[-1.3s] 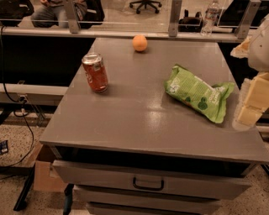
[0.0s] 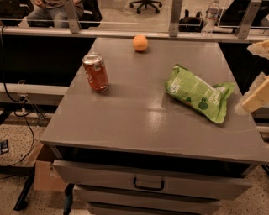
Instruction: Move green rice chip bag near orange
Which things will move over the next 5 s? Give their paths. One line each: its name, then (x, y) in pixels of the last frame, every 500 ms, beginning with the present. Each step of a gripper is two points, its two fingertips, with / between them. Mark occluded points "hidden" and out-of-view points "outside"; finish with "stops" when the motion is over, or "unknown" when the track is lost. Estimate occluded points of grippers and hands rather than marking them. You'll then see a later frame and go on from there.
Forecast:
green rice chip bag: (199, 94) (199, 94) (199, 94) (199, 94) (199, 94) (197, 94) (195, 93) (195, 92) (193, 77) (193, 59) (191, 55)
robot gripper: (237, 110)/(248, 49) (226, 105)/(243, 52) (215, 104)/(237, 57) (207, 104)/(227, 63) (198, 105)/(216, 71) (191, 104)/(205, 79) (189, 101)/(199, 83) (188, 100)/(197, 84) (189, 76)/(195, 66) (191, 50)/(194, 46) (189, 44)/(192, 41)

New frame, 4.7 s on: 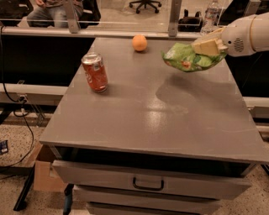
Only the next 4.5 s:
green rice chip bag: (193, 57) (190, 54) (185, 48) (179, 40) (177, 37) (178, 37) (178, 37) (179, 44) (179, 59) (179, 59)
robot gripper: (192, 46)/(195, 42) (188, 43)/(191, 40) (183, 36)/(186, 33) (178, 28)/(181, 25) (177, 25)/(179, 23) (177, 25)/(179, 22) (177, 24)/(179, 22) (175, 29)/(184, 21) (169, 39)/(196, 16) (177, 39)/(206, 13)

